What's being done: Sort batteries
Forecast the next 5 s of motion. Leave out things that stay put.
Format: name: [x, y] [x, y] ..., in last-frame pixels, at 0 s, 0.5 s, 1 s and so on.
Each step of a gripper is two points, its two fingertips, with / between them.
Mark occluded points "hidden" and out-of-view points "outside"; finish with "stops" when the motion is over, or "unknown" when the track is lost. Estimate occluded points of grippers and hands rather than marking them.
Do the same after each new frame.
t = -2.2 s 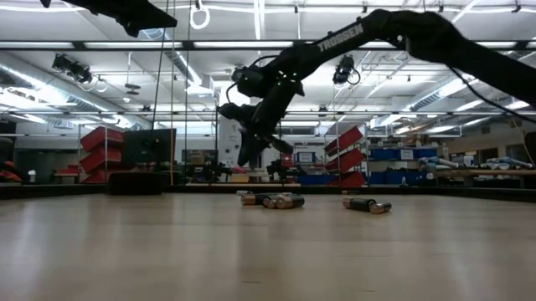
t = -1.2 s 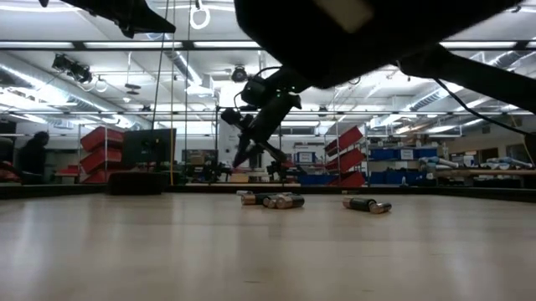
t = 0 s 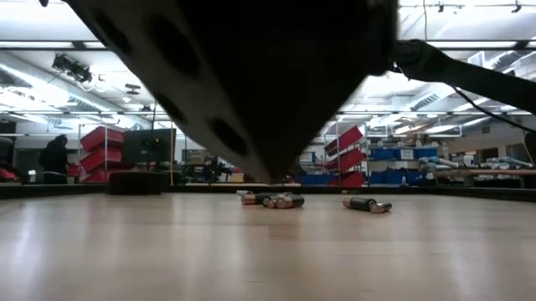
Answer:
small silver-ended battery: [245, 192] [245, 192] [245, 192] [245, 192] [245, 192] hidden hidden [231, 192] [214, 191] [206, 191] [198, 191]
robot's left gripper: [175, 31]/[175, 31] [176, 26]/[176, 26] [177, 20]/[177, 20] [182, 29]/[182, 29] [190, 44]/[190, 44] [187, 40]/[187, 40] [187, 42]/[187, 42] [186, 43]/[186, 43] [189, 70]/[189, 70] [191, 133]/[191, 133] [197, 166]/[197, 166]
robot's right gripper: [242, 178]/[242, 178] [248, 185]/[248, 185] [249, 186]/[249, 186] [239, 163]/[239, 163] [242, 182]/[242, 182] [251, 189]/[251, 189] [254, 192]/[254, 192] [239, 168]/[239, 168] [235, 112]/[235, 112] [292, 61]/[292, 61] [311, 32]/[311, 32]

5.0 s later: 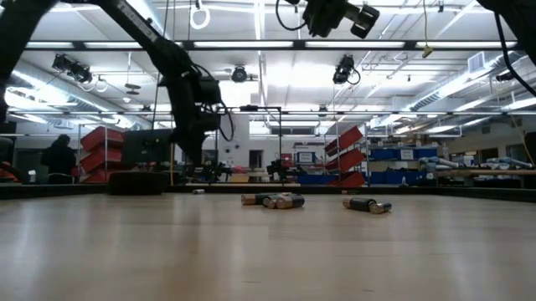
robot's left gripper: [197, 166]/[197, 166] [190, 174]/[195, 175] [196, 173]/[202, 174] [195, 178]/[202, 179] [192, 182]/[199, 183] [194, 181]/[201, 182] [197, 180]/[204, 181] [194, 182]/[201, 184] [190, 183]/[197, 185] [188, 185]/[194, 188] [197, 178]/[203, 181]

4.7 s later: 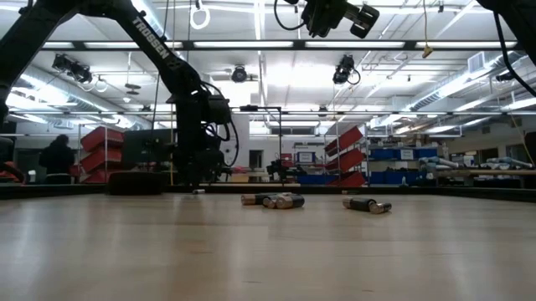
robot's left gripper: [187, 185]/[194, 188] [219, 172]/[225, 174] [208, 191]/[215, 193] [200, 183]/[207, 187] [195, 186]/[201, 190] [194, 187]/[200, 191] [191, 188]/[198, 192] [191, 189]/[197, 193] [194, 194]/[200, 197] [198, 196]/[198, 196] [201, 197]/[201, 197]

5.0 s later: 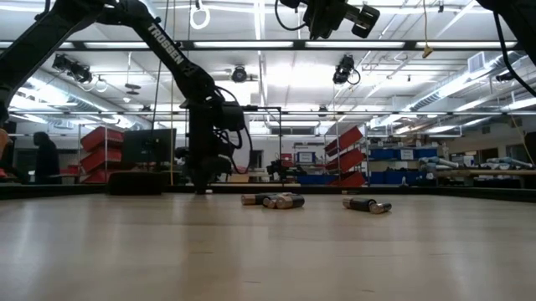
small silver-ended battery: [206, 191] [209, 189] [211, 166] [188, 128] [117, 89] hidden hidden hidden hidden hidden hidden
robot's left gripper: [201, 197]/[201, 197] [202, 192]/[202, 192] [205, 181]/[205, 181] [192, 130]/[192, 130] [79, 93]/[78, 92] outside outside outside outside outside [30, 91]/[3, 78]
robot's right gripper: [311, 36]/[312, 36] [312, 40]/[312, 40] [312, 37]/[313, 37] [314, 45]/[314, 45] [314, 47]/[314, 47] [313, 42]/[313, 42] [313, 40]/[313, 40] [312, 34]/[312, 34] [311, 34]/[312, 34] [311, 35]/[312, 35] [321, 62]/[321, 62]

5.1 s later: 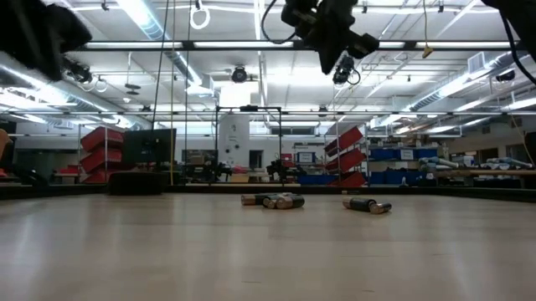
robot's left gripper: [54, 81]/[33, 70] [151, 34]/[148, 36] [169, 53]/[167, 58] [173, 58]/[172, 64] [173, 63]/[173, 69] [174, 70]/[174, 76] [179, 71]/[180, 78] [195, 76]/[195, 80] [214, 84]/[212, 87] [212, 90]/[210, 95] [213, 90]/[211, 94]
robot's right gripper: [325, 70]/[325, 70] [368, 104]/[368, 104] [381, 121]/[381, 121] [295, 127]/[295, 127] [402, 123]/[402, 123] [345, 87]/[345, 87] [289, 50]/[289, 50] [299, 68]/[300, 69] [325, 70]/[327, 74] [329, 103]/[330, 105] [355, 157]/[359, 157]

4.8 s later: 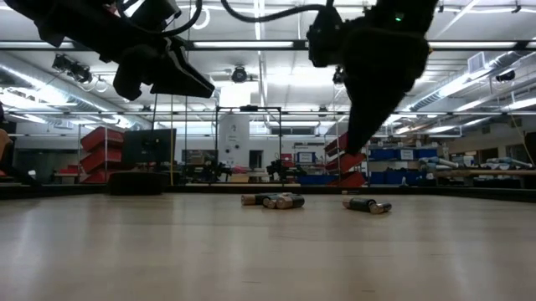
large black and copper battery: [359, 204] [359, 204] [359, 204] [359, 204] [359, 204] [359, 204] [352, 204] [344, 205] stops
robot's right gripper: [348, 152]/[350, 152] [348, 169]/[358, 167] [344, 190]/[358, 189] [338, 202]/[354, 200] [338, 202]/[353, 200] [340, 210]/[354, 208] [341, 218]/[351, 216] [337, 214]/[337, 214] [326, 178]/[326, 178] [323, 186]/[332, 186] [330, 219]/[337, 216]

